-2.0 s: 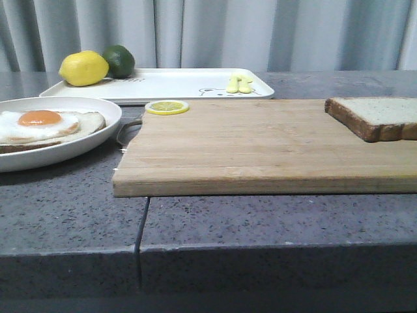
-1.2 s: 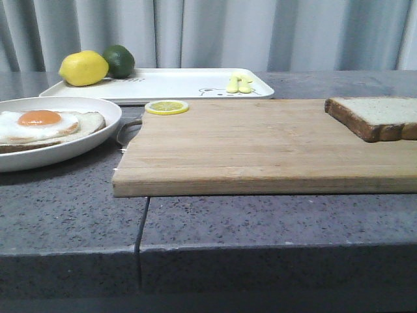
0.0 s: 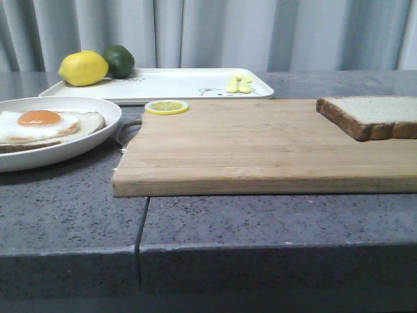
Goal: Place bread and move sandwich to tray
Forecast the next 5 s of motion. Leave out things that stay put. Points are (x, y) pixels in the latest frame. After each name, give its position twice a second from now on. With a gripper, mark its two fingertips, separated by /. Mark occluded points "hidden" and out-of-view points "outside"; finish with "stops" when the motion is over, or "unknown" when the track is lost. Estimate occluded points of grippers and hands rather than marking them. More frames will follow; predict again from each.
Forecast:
white bread slice: (375, 117) (373, 117) (373, 76) (237, 14) (112, 10) (46, 57) (38, 86) (40, 108) stops
robot's right gripper: outside outside outside outside outside (84, 36)/(92, 46) (86, 93)/(94, 102) (84, 90)/(93, 101) (90, 65)/(115, 95) outside outside

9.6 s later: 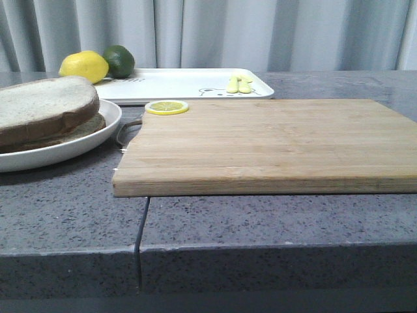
white bread slice: (39, 110) (43, 103) (47, 96) (63, 80) (96, 50) (129, 21) (149, 25) (162, 50) (162, 52) (161, 58) (162, 65)
round white plate: (36, 134) (41, 128) (46, 121) (61, 104) (92, 72) (123, 40) (143, 42) (156, 67) (156, 68) (154, 74) (156, 80)
white bread slice: (44, 133) (49, 126) (53, 119) (55, 115) hidden hidden hidden hidden hidden hidden hidden
robot's left gripper: outside outside outside outside outside outside (123, 39)/(124, 38) (131, 51)/(132, 50) (131, 50)/(132, 49) (130, 54)/(131, 54) (135, 65)/(136, 64)

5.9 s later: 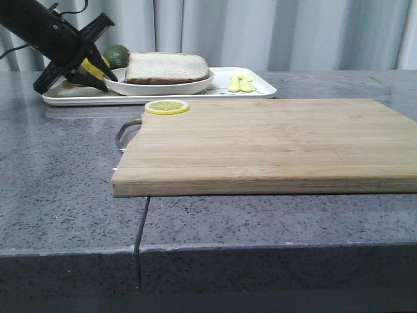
robot's left gripper: (132, 66)/(139, 58) (119, 68)/(133, 49) (97, 28)/(112, 8) outside outside outside outside outside outside outside outside

